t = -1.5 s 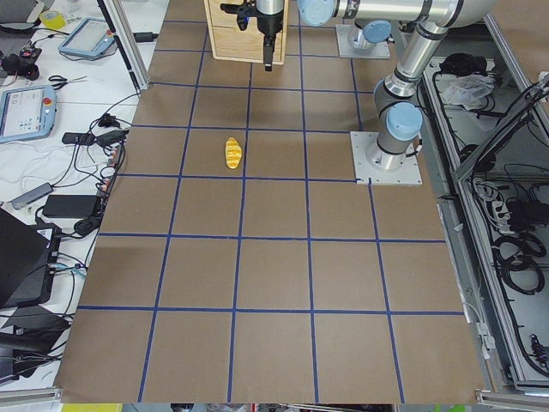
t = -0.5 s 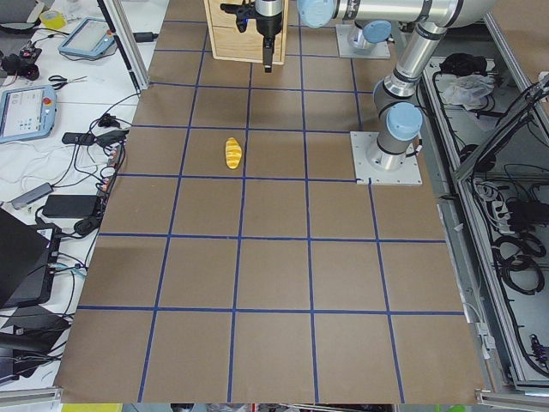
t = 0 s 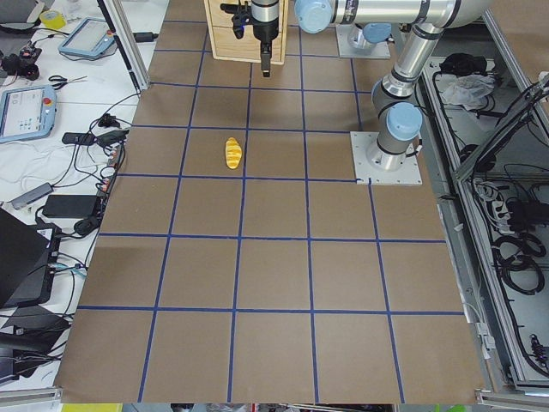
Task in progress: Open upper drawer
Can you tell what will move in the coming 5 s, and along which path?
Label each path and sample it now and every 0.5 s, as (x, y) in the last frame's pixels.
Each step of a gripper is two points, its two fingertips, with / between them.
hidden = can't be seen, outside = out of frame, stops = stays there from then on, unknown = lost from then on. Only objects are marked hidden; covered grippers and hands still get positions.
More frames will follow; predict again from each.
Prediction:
black robot gripper: (266, 77)/(266, 72) (260, 73)/(260, 68) (254, 69)/(255, 64) (253, 58)/(254, 54) (252, 46)/(253, 42) (252, 39)/(253, 36) stops

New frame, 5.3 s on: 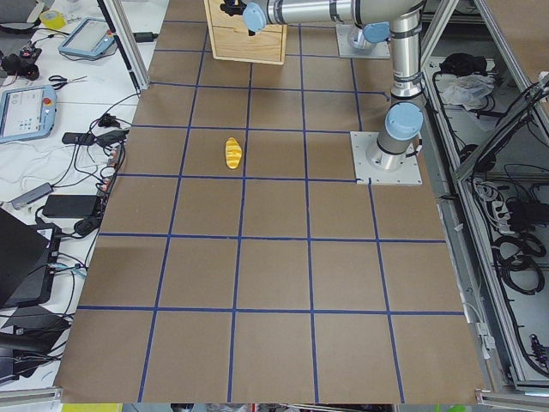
wooden drawer with black handle: (246, 12) (246, 12) (246, 12) (246, 12) (246, 12) (246, 12) (246, 14) (246, 15) (245, 17) (244, 20) (242, 23)
black robot gripper: (251, 36)/(252, 33) (248, 37)/(249, 33) (245, 37)/(246, 34) (242, 38)/(243, 34) (239, 39)/(240, 35) (236, 41)/(237, 38) (232, 44)/(233, 41) (228, 47)/(229, 44) (225, 50)/(225, 47) (221, 55)/(222, 51) (218, 58)/(219, 55)

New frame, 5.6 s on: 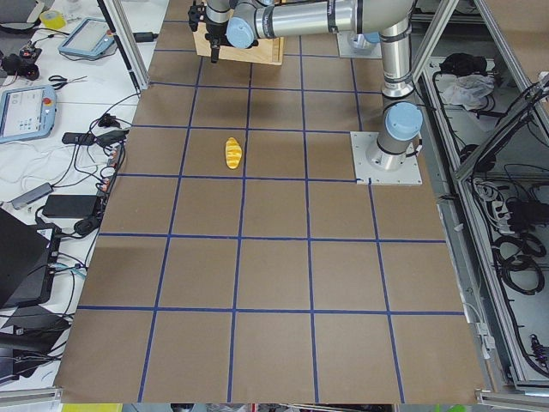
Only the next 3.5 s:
black robot gripper: (214, 63)/(214, 59) (214, 63)/(215, 60) (214, 61)/(215, 57) (214, 52)/(214, 49) (214, 65)/(215, 60) (227, 71)/(227, 67) (238, 75)/(239, 71) (244, 73)/(245, 69)

